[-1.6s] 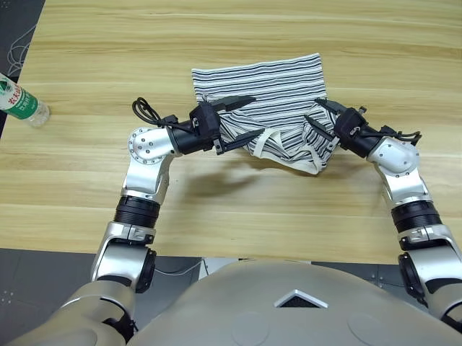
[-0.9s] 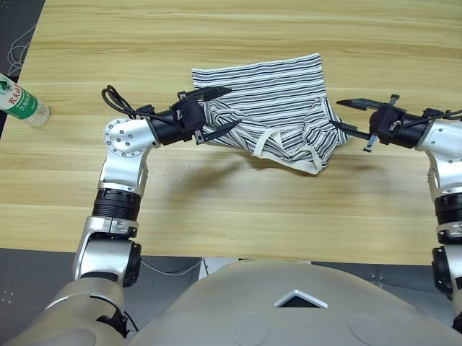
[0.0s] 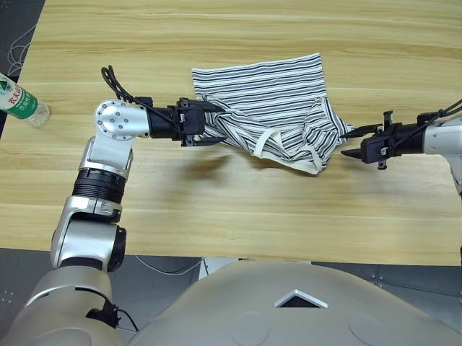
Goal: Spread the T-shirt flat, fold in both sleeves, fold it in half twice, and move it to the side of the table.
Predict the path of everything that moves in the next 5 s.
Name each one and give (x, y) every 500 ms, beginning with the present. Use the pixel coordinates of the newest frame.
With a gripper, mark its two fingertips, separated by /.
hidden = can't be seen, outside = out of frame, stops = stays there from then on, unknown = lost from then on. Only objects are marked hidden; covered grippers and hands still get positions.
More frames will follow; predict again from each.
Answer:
left gripper: (225, 111)/(227, 138) (230, 111)/(233, 138) (230, 111)/(233, 138) (224, 109)/(226, 136) (222, 108)/(223, 135) (225, 111)/(225, 138) (228, 114)/(228, 140) (229, 115)/(228, 141) (228, 116)/(227, 141) (228, 118)/(227, 139) (228, 122)/(226, 134)
right gripper: (340, 137)/(341, 152) (335, 130)/(336, 145) (333, 126)/(335, 141) (331, 123)/(335, 142) (325, 121)/(332, 144) (323, 125)/(329, 145) (322, 129)/(326, 145) (321, 132)/(325, 147) (320, 135)/(324, 149) (321, 136)/(324, 146) (322, 137)/(323, 143)

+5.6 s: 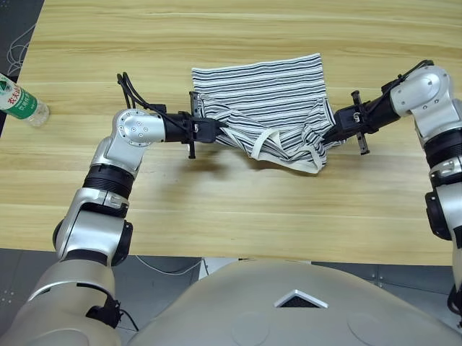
black-and-white striped T-shirt: (269, 111) (263, 99) (266, 71) (275, 109) (282, 141) (283, 154) (282, 155) (282, 156) (285, 152) (289, 147) (288, 147)
left gripper: (227, 126)/(226, 131) (201, 63)/(200, 68) (193, 52)/(193, 57) (212, 118)/(212, 125) (207, 156)/(208, 164) (212, 185)/(210, 194) (218, 143)/(218, 156) (249, 146)/(249, 160) (269, 178)/(268, 190) (270, 182)/(269, 193) (270, 185)/(269, 196)
right gripper: (322, 138)/(323, 142) (335, 51)/(334, 57) (345, 49)/(344, 54) (343, 139)/(341, 144) (355, 185)/(354, 191) (349, 202)/(351, 213) (337, 150)/(336, 164) (318, 109)/(313, 120) (314, 94)/(308, 101) (327, 80)/(322, 87) (314, 82)/(309, 90)

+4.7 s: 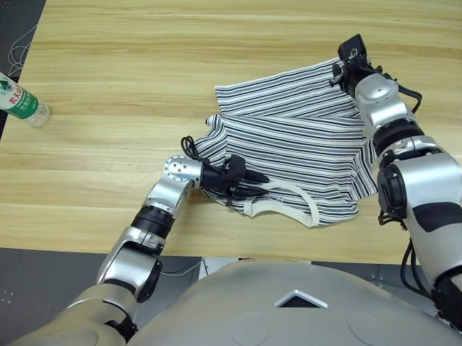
black-and-white striped T-shirt: (289, 146) (287, 148) (289, 149) (297, 148) (298, 148) (306, 165) (308, 169) (315, 162) (330, 147) (337, 141) (334, 141)
left gripper: (270, 181)/(269, 192) (270, 187)/(269, 199) (270, 193)/(269, 205) (270, 192)/(269, 205) (271, 180)/(271, 193) (259, 131)/(266, 143) (242, 119)/(251, 128) (230, 121)/(241, 129) (224, 126)/(235, 134) (225, 135)/(236, 141) (220, 133)/(231, 137)
right gripper: (335, 74)/(330, 82) (301, 87)/(295, 95) (280, 94)/(277, 103) (293, 76)/(285, 84) (312, 41)/(299, 46) (355, 92)/(342, 104) (333, 196)/(327, 211) (340, 209)/(338, 224) (363, 163)/(358, 178) (349, 141)/(341, 155) (301, 151)/(293, 163)

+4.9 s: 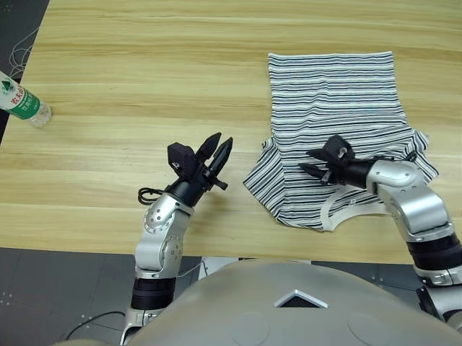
black-and-white striped T-shirt: (337, 141) (324, 139) (313, 138) (315, 138) (315, 138) (315, 138) (306, 137) (295, 136) (285, 135) (280, 135) (280, 134)
left gripper: (221, 133)/(232, 138) (217, 133)/(228, 136) (213, 135)/(224, 137) (205, 146)/(215, 146) (232, 130)/(237, 132) (237, 131)/(241, 133) (221, 134)/(225, 136) (203, 136)/(206, 138) (187, 138)/(190, 140) (185, 138)/(187, 140) (192, 136)/(195, 138)
right gripper: (306, 153)/(298, 164) (282, 146)/(274, 158) (269, 137)/(262, 149) (306, 120)/(295, 129) (317, 108)/(304, 116) (320, 105)/(306, 112) (330, 99)/(315, 105) (342, 92)/(326, 97) (351, 85)/(335, 90) stops

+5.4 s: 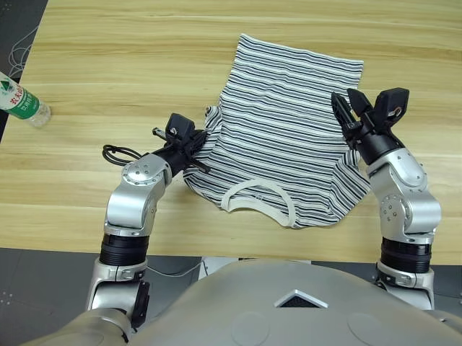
left gripper: (204, 131)/(206, 133) (208, 124)/(211, 127) (224, 137)/(227, 139) (231, 149)/(237, 154) (236, 148)/(248, 157) (225, 144)/(237, 149) (215, 144)/(228, 148) (216, 146)/(229, 149) (217, 146)/(231, 150) (216, 145)/(230, 149) (214, 143)/(227, 147)
right gripper: (348, 89)/(332, 92) (347, 90)/(331, 93) (346, 90)/(331, 94) (347, 91)/(331, 94) (355, 107)/(342, 109) (368, 162)/(363, 161) (364, 181)/(361, 181) (371, 184)/(368, 185) (363, 186)/(360, 187) (356, 185)/(354, 186) (351, 182)/(349, 183)

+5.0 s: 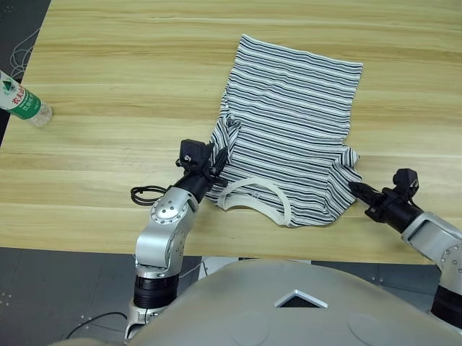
black-and-white striped T-shirt: (284, 133) (308, 133) (305, 132) stops
left gripper: (214, 143)/(227, 147) (213, 141)/(226, 144) (212, 141)/(226, 144) (212, 141)/(225, 143) (212, 140)/(225, 143) (212, 140)/(225, 143) (210, 141)/(224, 144) (204, 141)/(216, 147) (204, 144)/(212, 157) (222, 155)/(222, 172) (236, 164)/(233, 182)
right gripper: (351, 182)/(349, 183) (393, 159)/(391, 161) (373, 162)/(371, 163) (352, 164)/(350, 166) (351, 158)/(345, 162) (343, 167)/(334, 173) (335, 167)/(328, 172) (367, 141)/(357, 151) (390, 132)/(382, 150) (374, 152)/(376, 175) (368, 162)/(375, 183)

